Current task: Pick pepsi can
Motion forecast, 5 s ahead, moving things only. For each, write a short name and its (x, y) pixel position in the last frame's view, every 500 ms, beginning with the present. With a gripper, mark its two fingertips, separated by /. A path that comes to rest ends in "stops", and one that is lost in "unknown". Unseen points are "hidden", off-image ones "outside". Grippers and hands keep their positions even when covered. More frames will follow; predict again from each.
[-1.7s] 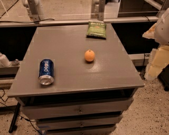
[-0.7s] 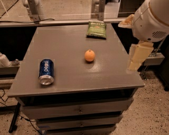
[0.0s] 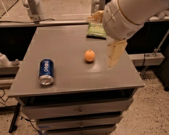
robot gripper: (86, 20)/(110, 67) (79, 22)/(107, 64) (72, 24)/(104, 60) (65, 28)/(101, 59) (59, 40)/(95, 63) (52, 48)/(90, 66) (47, 52)/(86, 67) (42, 56)/(83, 67) (36, 59)/(76, 67) (28, 63)/(68, 68) (21, 66)/(62, 69)

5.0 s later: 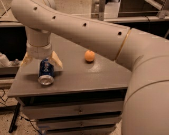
blue pepsi can: (46, 72) (46, 72) (44, 70) (40, 67) (33, 61) (34, 59) (38, 55) (36, 49) (36, 48) (36, 48) (36, 44)
robot gripper: (21, 66)/(62, 69) (32, 71)/(57, 72) (34, 71)/(53, 72) (31, 69)/(49, 68) (24, 64)/(43, 61) (25, 62)/(44, 59) (28, 57)/(46, 52) (26, 52)/(43, 45) (25, 51)/(42, 44) (26, 52)/(41, 43) (27, 50)/(40, 40)

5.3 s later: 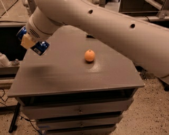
blue pepsi can: (33, 41) (34, 42) (34, 43) (41, 39) (51, 36) (58, 38) (61, 46) (62, 53) (64, 57) (65, 58) (66, 58)
robot gripper: (24, 47)/(37, 37) (25, 48)/(38, 37) (25, 49)/(37, 37) (33, 45)/(43, 32) (45, 42)/(53, 27) (52, 44)/(60, 29) (55, 51)/(62, 37) (55, 57)/(63, 44) (58, 61)/(65, 49) (60, 62)/(67, 49) (60, 63)/(67, 49)

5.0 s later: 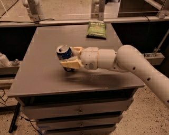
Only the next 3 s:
blue pepsi can: (66, 58) (69, 59) (72, 61) stops
robot gripper: (60, 63)/(67, 49) (60, 67)/(69, 48) (60, 72)/(74, 46) (65, 68)/(82, 37) (74, 49)/(94, 14) (79, 47)/(97, 12) (96, 37)/(112, 2)

